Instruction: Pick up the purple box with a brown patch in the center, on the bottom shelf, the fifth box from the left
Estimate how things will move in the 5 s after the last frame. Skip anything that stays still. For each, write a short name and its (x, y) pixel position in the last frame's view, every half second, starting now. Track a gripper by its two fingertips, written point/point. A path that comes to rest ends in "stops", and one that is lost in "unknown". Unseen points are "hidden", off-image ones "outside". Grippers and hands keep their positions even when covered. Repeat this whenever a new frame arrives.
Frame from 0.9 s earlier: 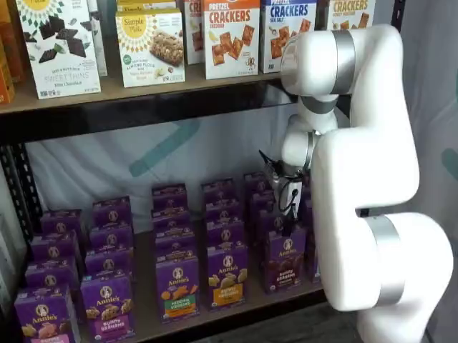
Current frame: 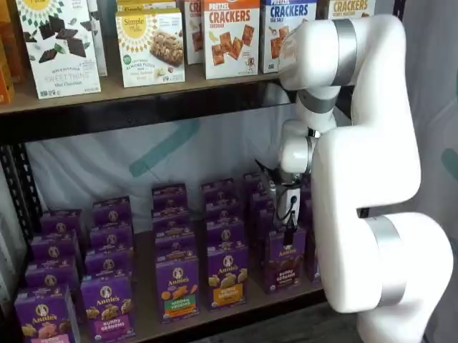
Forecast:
gripper: (288, 245)/(280, 226) (288, 243)/(280, 224) (288, 243)/(280, 225) (289, 246)/(280, 228) (289, 250)/(281, 232) (290, 255)/(281, 237) (289, 255)/(283, 242) (287, 254)/(284, 246) stops

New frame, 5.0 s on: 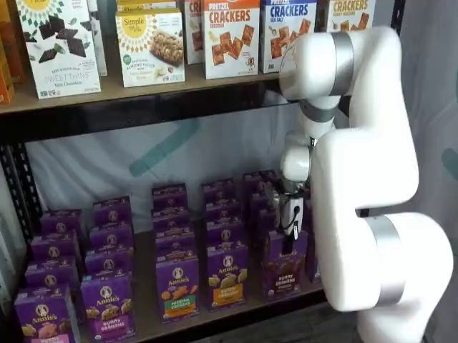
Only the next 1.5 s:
gripper: (287, 254)/(284, 247) (291, 255)/(288, 247) (295, 256)/(292, 248) (296, 256)/(293, 248)

